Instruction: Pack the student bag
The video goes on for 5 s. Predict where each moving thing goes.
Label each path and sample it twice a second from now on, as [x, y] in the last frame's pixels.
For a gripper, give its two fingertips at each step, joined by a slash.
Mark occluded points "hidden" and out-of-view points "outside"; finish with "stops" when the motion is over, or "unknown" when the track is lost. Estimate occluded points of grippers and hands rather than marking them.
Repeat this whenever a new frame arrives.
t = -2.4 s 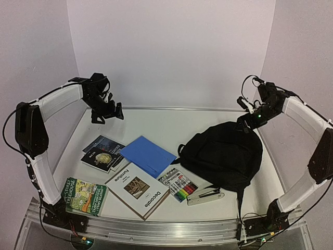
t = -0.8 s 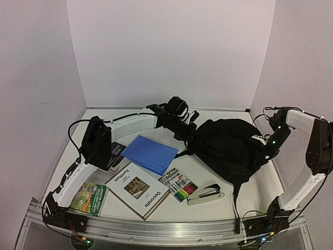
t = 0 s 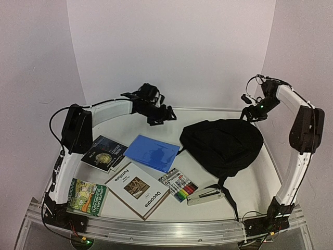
black backpack: [224, 146] [226, 146] [217, 144] [216, 144] [220, 146] [224, 149] [225, 151] stops
blue folder: [152, 153] [152, 154] [154, 141] [155, 140] [159, 136] [169, 128] [177, 122] [177, 122] [177, 122] [172, 124] [158, 128]
left gripper: [163, 124]/[176, 119] [193, 153]/[200, 149] [179, 137]/[186, 130] [176, 145]/[185, 137] [180, 147]/[187, 141] [183, 143]/[189, 139] [169, 135]/[178, 130] [153, 130]/[163, 125] [150, 131]/[159, 123] [144, 130]/[154, 122] [138, 127]/[149, 118]
right gripper: [241, 119]/[248, 122] [247, 126]/[253, 130] [244, 148]/[249, 153] [240, 133]/[248, 134] [242, 135]/[250, 137] [248, 141]/[254, 147] [242, 133]/[248, 139] [220, 119]/[229, 122] [197, 106]/[206, 108] [182, 118]/[188, 120] [174, 123]/[180, 126]

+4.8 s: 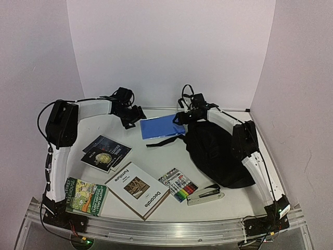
blue folder: [162, 127] [153, 129] [144, 131] [135, 133] stops
left gripper: [135, 127]/[146, 118] [148, 130]/[158, 122] [163, 135]/[173, 127] [177, 140]/[188, 133] [181, 143]/[189, 135] [183, 147]/[191, 139] [184, 145]/[191, 136] [185, 143]/[191, 135] [185, 141]/[191, 132] [186, 139]/[192, 128] [188, 142]/[193, 133]
right gripper: [173, 122]/[178, 124] [185, 126]/[190, 129] [200, 130]/[207, 133] [216, 134]/[223, 138] [210, 143]/[217, 147] [207, 151]/[212, 154] [203, 149]/[206, 151] [199, 145]/[202, 147] [197, 144]/[200, 146] [195, 142]/[197, 144] [194, 141]/[196, 143]

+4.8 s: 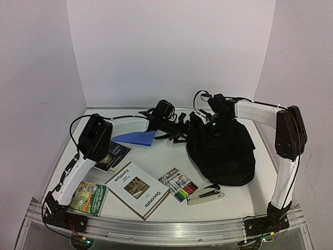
black backpack: [222, 149] [221, 148] [214, 136] [211, 135] [209, 135] [208, 135] [208, 135] [207, 135] [206, 135] [204, 135] [202, 134]
left gripper: [187, 141]/[193, 130] [189, 142]/[193, 137] [182, 129]/[185, 126] [177, 131]/[183, 124] [175, 144]/[178, 131] [177, 139]/[179, 133] [173, 139]/[177, 133] [168, 140]/[175, 132] [172, 142]/[178, 134] [175, 141]/[179, 135] [172, 138]/[175, 134]
right gripper: [194, 141]/[197, 143] [194, 141]/[196, 143] [201, 153]/[205, 156] [200, 147]/[204, 149] [195, 142]/[199, 145] [195, 147]/[198, 150] [198, 149]/[201, 151] [202, 149]/[206, 152] [201, 150]/[204, 152] [207, 151]/[209, 153] [222, 152]/[224, 154]

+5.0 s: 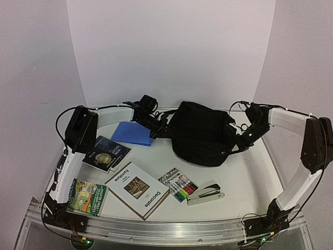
black backpack: [201, 134] [201, 137] [202, 137] [202, 137] [203, 137] [204, 137] [203, 138] [203, 138] [204, 138] [205, 138] [207, 137]
left gripper: [172, 137]/[175, 134] [156, 135]/[167, 130] [173, 151]/[183, 146] [177, 161]/[187, 155] [176, 162]/[187, 157] [174, 160]/[185, 156] [179, 163]/[191, 159] [184, 162]/[196, 156] [183, 161]/[195, 156] [183, 161]/[195, 155] [179, 163]/[192, 158]
right gripper: [223, 152]/[225, 154] [210, 155]/[212, 157] [208, 153]/[211, 156] [210, 152]/[212, 154] [214, 152]/[216, 154] [218, 152]/[220, 154] [219, 152]/[221, 154] [219, 151]/[221, 153] [223, 148]/[225, 151] [227, 146]/[229, 148] [231, 144]/[234, 146]

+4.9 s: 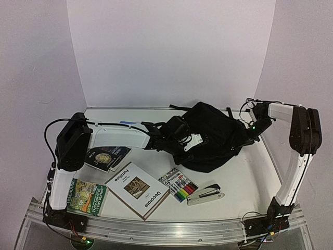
black backpack: [208, 137] [207, 137] [207, 137] [207, 137] [207, 137] [207, 137] [207, 137] [205, 138] [203, 139] [201, 140] [200, 141]
left gripper: [180, 164]/[193, 158] [175, 156]/[185, 152] [162, 144]/[167, 139] [160, 145]/[166, 141] [160, 144]/[166, 140] [160, 144]/[166, 139] [161, 144]/[167, 140] [161, 145]/[166, 141] [161, 146]/[164, 143] [160, 147]/[162, 145] [157, 149]/[160, 146]
right gripper: [231, 146]/[233, 148] [228, 134]/[234, 137] [200, 141]/[210, 143] [195, 147]/[204, 149] [195, 146]/[204, 148] [194, 146]/[202, 148] [196, 156]/[203, 157] [200, 149]/[205, 151] [204, 136]/[208, 138] [211, 129]/[214, 131] [221, 132]/[224, 134]

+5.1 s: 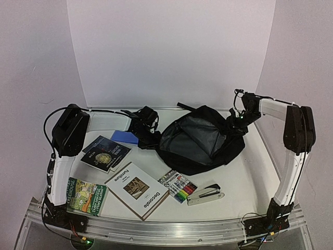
right gripper: [223, 132]/[226, 135] [203, 124]/[211, 128] [183, 137]/[194, 140] [177, 146]/[188, 148] [180, 151]/[186, 153] [193, 138]/[197, 140] [212, 125]/[216, 127] [180, 149]/[190, 148] [172, 160]/[180, 163] [179, 149]/[183, 151] [213, 124]/[216, 126]

